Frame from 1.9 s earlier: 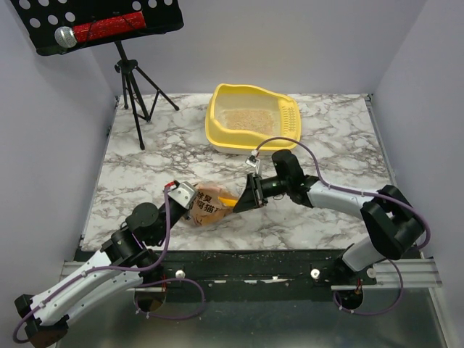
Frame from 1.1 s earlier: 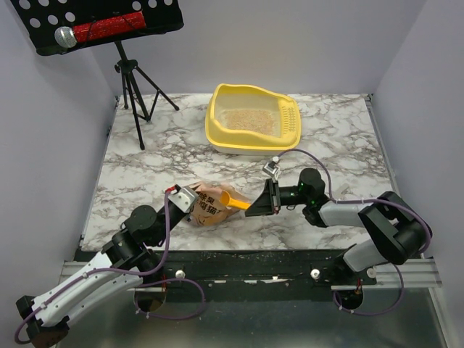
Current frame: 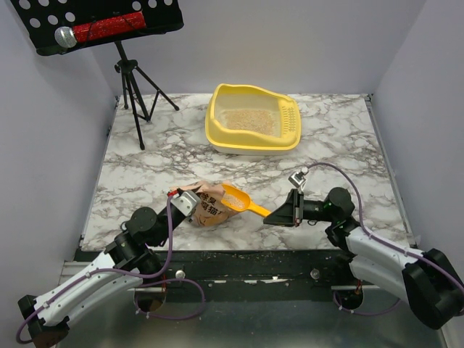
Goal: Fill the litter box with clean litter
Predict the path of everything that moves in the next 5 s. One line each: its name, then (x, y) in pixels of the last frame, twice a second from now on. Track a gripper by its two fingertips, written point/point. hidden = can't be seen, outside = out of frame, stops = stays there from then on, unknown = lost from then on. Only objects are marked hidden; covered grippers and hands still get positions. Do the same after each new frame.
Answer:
orange plastic scoop: (244, 201) (247, 198) (243, 154) (254, 127) (266, 107) (273, 108) hidden hidden (327, 155) (341, 167) (330, 157)
robot's left gripper: (206, 187)/(206, 187) (201, 185)/(201, 185) (198, 183)/(198, 183) (197, 184)/(197, 184) (197, 182)/(197, 182) (196, 182)/(196, 182) (195, 182)/(195, 182) (194, 181)/(194, 181) (194, 180)/(194, 180) (193, 180)/(193, 180) (182, 177)/(182, 177)
robot's right gripper: (265, 219)/(264, 220) (269, 219)/(268, 220) (260, 175)/(260, 178) (258, 133)/(261, 136) (272, 120)/(277, 120) (276, 124)/(281, 121) (309, 129)/(316, 128) (326, 156)/(331, 158) (318, 157)/(329, 161) (301, 148)/(317, 151) (259, 182)/(268, 172)

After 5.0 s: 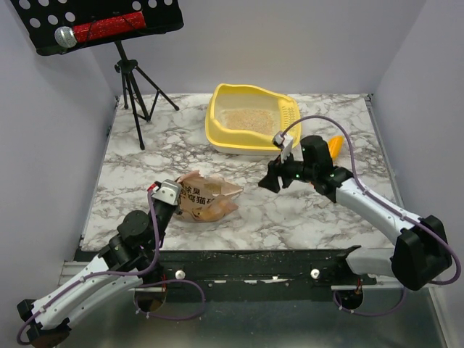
orange plastic scoop: (330, 157) (325, 155) (335, 159) (340, 166) (339, 163) stops
peach printed cat litter bag: (205, 198) (204, 196) (204, 196) (204, 196) (216, 195) (233, 193) (241, 191) stops
robot's left gripper: (181, 177)/(181, 177) (179, 177)/(179, 177) (179, 176)/(179, 176) (179, 176)/(179, 176) (186, 175)/(186, 175) (230, 170)/(231, 171) (198, 160)/(217, 174) (195, 171)/(212, 182) (207, 163)/(219, 174) (214, 168)/(222, 178) (220, 174)/(220, 174)
robot's right gripper: (259, 183)/(267, 173) (239, 194)/(241, 178) (229, 195)/(229, 178) (223, 192)/(223, 181) (228, 185)/(228, 185) (263, 176)/(263, 176) (275, 181)/(275, 181) (275, 183)/(275, 183) (274, 184)/(274, 184) stops

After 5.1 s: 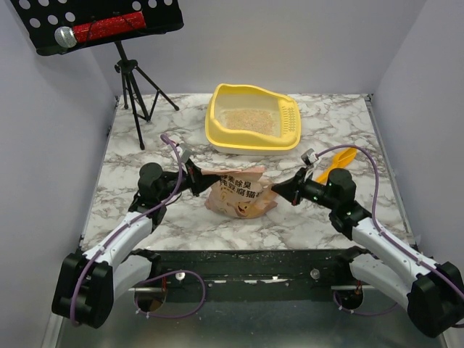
peach printed cat litter bag: (240, 193) (236, 198) (232, 208) (235, 219) (237, 225) (237, 224) (236, 223) (236, 223) (236, 223) (235, 217) (234, 209)
robot's left gripper: (220, 175)/(220, 175) (213, 186)/(213, 186) (209, 212)/(209, 212) (210, 237)/(210, 237) (210, 237)/(210, 237) (210, 234)/(210, 234) (211, 234)/(211, 234) (211, 233)/(211, 233) (211, 232)/(211, 232) (213, 230)/(213, 230) (214, 205)/(214, 205)
robot's right gripper: (272, 187)/(272, 187) (271, 198)/(271, 198) (271, 222)/(271, 222) (275, 242)/(275, 242) (272, 217)/(275, 218) (243, 239)/(246, 228) (242, 250)/(245, 234) (235, 244)/(238, 228) (237, 244)/(241, 228) (240, 232)/(240, 232) (250, 210)/(250, 210)

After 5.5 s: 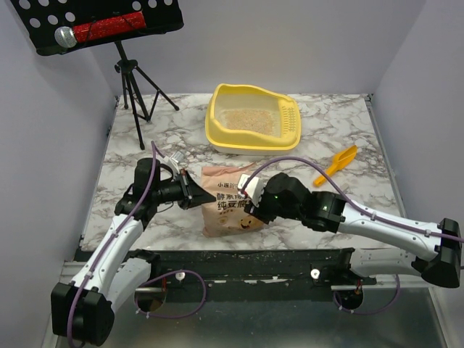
peach printed cat litter bag: (233, 202) (233, 204) (233, 207) (233, 207) (234, 210) (236, 211) (238, 211) (239, 213) (240, 210) (241, 199) (242, 188)
robot's left gripper: (216, 197)/(216, 197) (214, 203)/(214, 203) (214, 209)/(214, 209) (214, 210)/(214, 210) (214, 212)/(214, 212) (197, 181)/(199, 181) (212, 198)/(218, 205) (229, 197)/(234, 213) (236, 202)/(241, 221) (244, 209)/(244, 209) (244, 185)/(244, 185)
robot's right gripper: (249, 211)/(253, 198) (247, 216)/(247, 199) (245, 213)/(243, 197) (245, 220)/(242, 204) (243, 219)/(242, 213) (245, 217)/(245, 217) (249, 213)/(249, 213) (249, 214)/(249, 214) (250, 214)/(250, 214) (254, 211)/(254, 211) (255, 187)/(255, 187)

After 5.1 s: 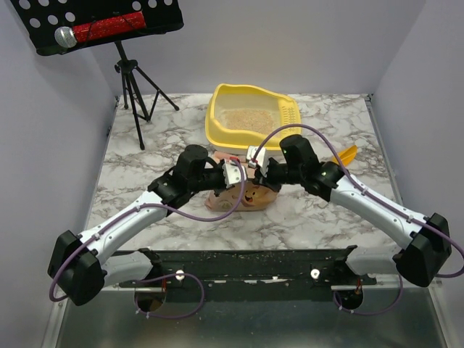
robot's left gripper: (242, 178)/(242, 178) (237, 177)/(237, 177) (236, 177)/(236, 177) (235, 177)/(235, 177) (235, 177)/(235, 177) (235, 178)/(235, 178) (233, 180)/(233, 180) (235, 174)/(237, 183) (240, 181)/(240, 181) (227, 172)/(227, 172) (227, 180)/(227, 180)
robot's right gripper: (255, 180)/(255, 180) (261, 176)/(265, 163) (269, 180)/(271, 165) (265, 184)/(265, 171) (263, 179)/(264, 165) (264, 180)/(265, 168) (264, 184)/(264, 184) (275, 184)/(275, 184) (275, 184)/(275, 184) (266, 173)/(266, 173) (270, 175)/(271, 169)

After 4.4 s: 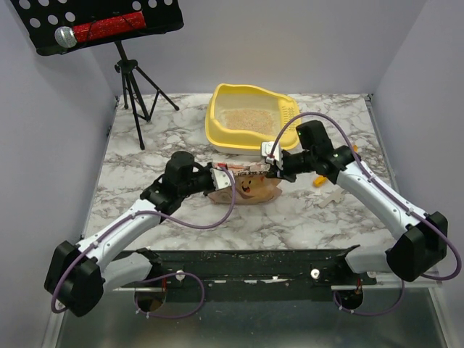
white bag sealing clip: (334, 196) (334, 196) (334, 196) (334, 196) (334, 196) (334, 196) (334, 196) (335, 194) (334, 192) (343, 182) (298, 151)
robot's left gripper: (229, 174)/(229, 174) (228, 180)/(228, 180) (227, 181)/(227, 181) (223, 179)/(223, 179) (223, 180)/(223, 180) (223, 180)/(223, 180) (223, 180)/(223, 180) (223, 179)/(223, 179) (223, 178)/(223, 178) (223, 166)/(231, 178) (234, 148)/(245, 162)
robot's right gripper: (268, 174)/(268, 174) (266, 180)/(266, 178) (281, 147)/(302, 131) (311, 162)/(335, 170) (329, 182)/(347, 198) (333, 191)/(345, 205) (333, 194)/(342, 205) (336, 195)/(339, 200) (338, 192)/(338, 193) (345, 182)/(345, 182) (304, 153)/(304, 153)

